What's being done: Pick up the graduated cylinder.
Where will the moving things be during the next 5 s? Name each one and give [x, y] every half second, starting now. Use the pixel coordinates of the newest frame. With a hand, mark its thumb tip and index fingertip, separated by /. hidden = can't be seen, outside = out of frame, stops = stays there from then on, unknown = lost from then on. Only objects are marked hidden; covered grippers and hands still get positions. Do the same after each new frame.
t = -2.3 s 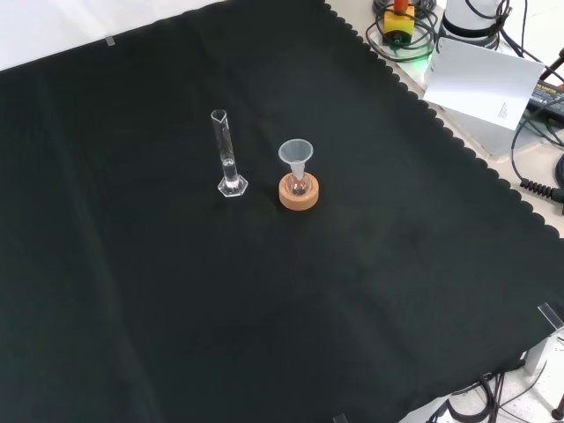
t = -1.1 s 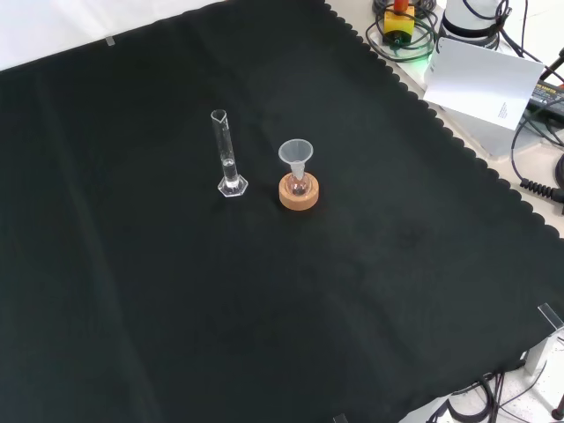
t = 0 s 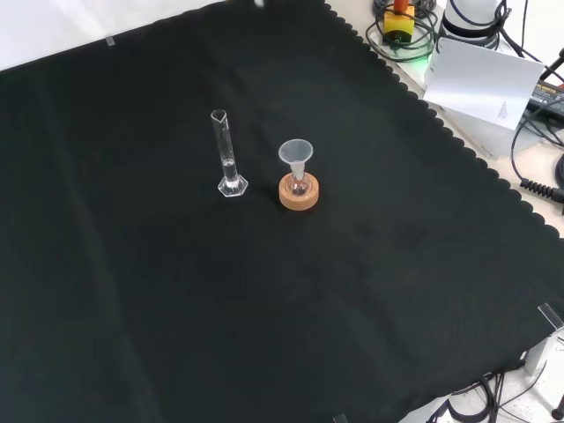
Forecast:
five-fingered robot hand: [259, 4]/[211, 0] [253, 23]/[204, 20] [247, 41]/[197, 39] [241, 60]/[189, 59] [246, 89]/[197, 94] [249, 111]/[201, 119] [247, 120]/[199, 128] [250, 129]/[200, 136] [251, 136]/[203, 144] [248, 140]/[204, 151] [246, 143]/[204, 157]

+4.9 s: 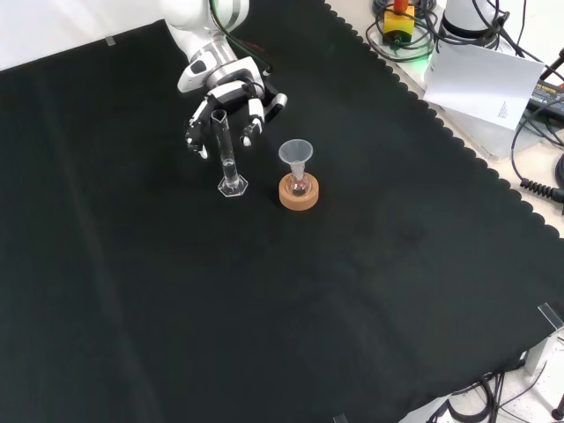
five-fingered robot hand: [246, 143]/[204, 156] [246, 144]/[207, 158] [245, 145]/[210, 159] [244, 146]/[211, 160] [243, 148]/[213, 162] [241, 149]/[214, 164] [239, 151]/[215, 165] [239, 151]/[216, 165] [241, 153]/[218, 165] stops

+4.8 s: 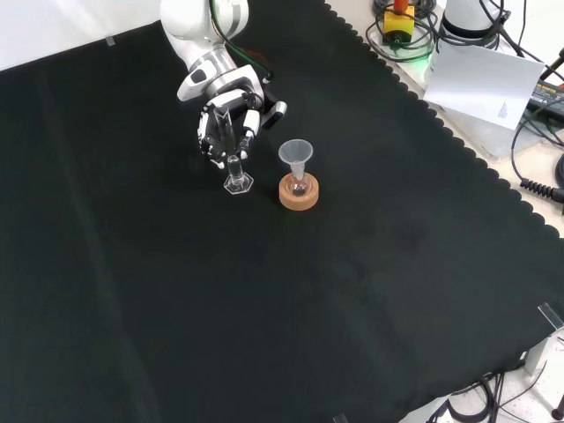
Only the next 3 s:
glass graduated cylinder: [231, 151] [229, 145] [228, 134] [235, 115] [248, 106] [263, 102] [278, 97]
five-fingered robot hand: [243, 155]/[221, 166] [242, 152]/[219, 160] [242, 141]/[219, 149] [248, 122]/[224, 128] [262, 114]/[238, 119] [277, 108]/[253, 114] [293, 103]/[269, 109]

